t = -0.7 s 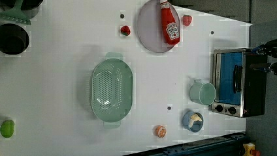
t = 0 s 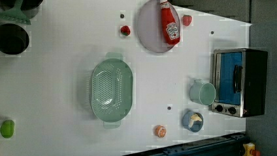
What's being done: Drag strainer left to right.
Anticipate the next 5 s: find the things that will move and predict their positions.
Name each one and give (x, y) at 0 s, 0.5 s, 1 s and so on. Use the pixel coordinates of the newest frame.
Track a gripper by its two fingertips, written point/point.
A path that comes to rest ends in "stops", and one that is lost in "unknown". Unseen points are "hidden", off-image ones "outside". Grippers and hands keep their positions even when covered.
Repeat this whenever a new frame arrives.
green oval strainer: (112, 90) (112, 90) (112, 90) (112, 90) (114, 90) (116, 91) (121, 90) (139, 87) (156, 84) (171, 82) (182, 82)
black robot gripper: outside outside (123, 98)/(134, 121) (111, 90)/(118, 112) (112, 85)/(116, 107) (117, 82)/(120, 103) (124, 80)/(126, 100) (140, 77)/(142, 97) (156, 75)/(157, 93) (171, 74)/(171, 92) (181, 75)/(181, 92)

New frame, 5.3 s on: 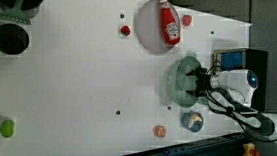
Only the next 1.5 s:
black robot gripper: (186, 75)/(186, 91) (192, 77)/(197, 94) (220, 74)/(227, 91) (256, 83)/(263, 99)

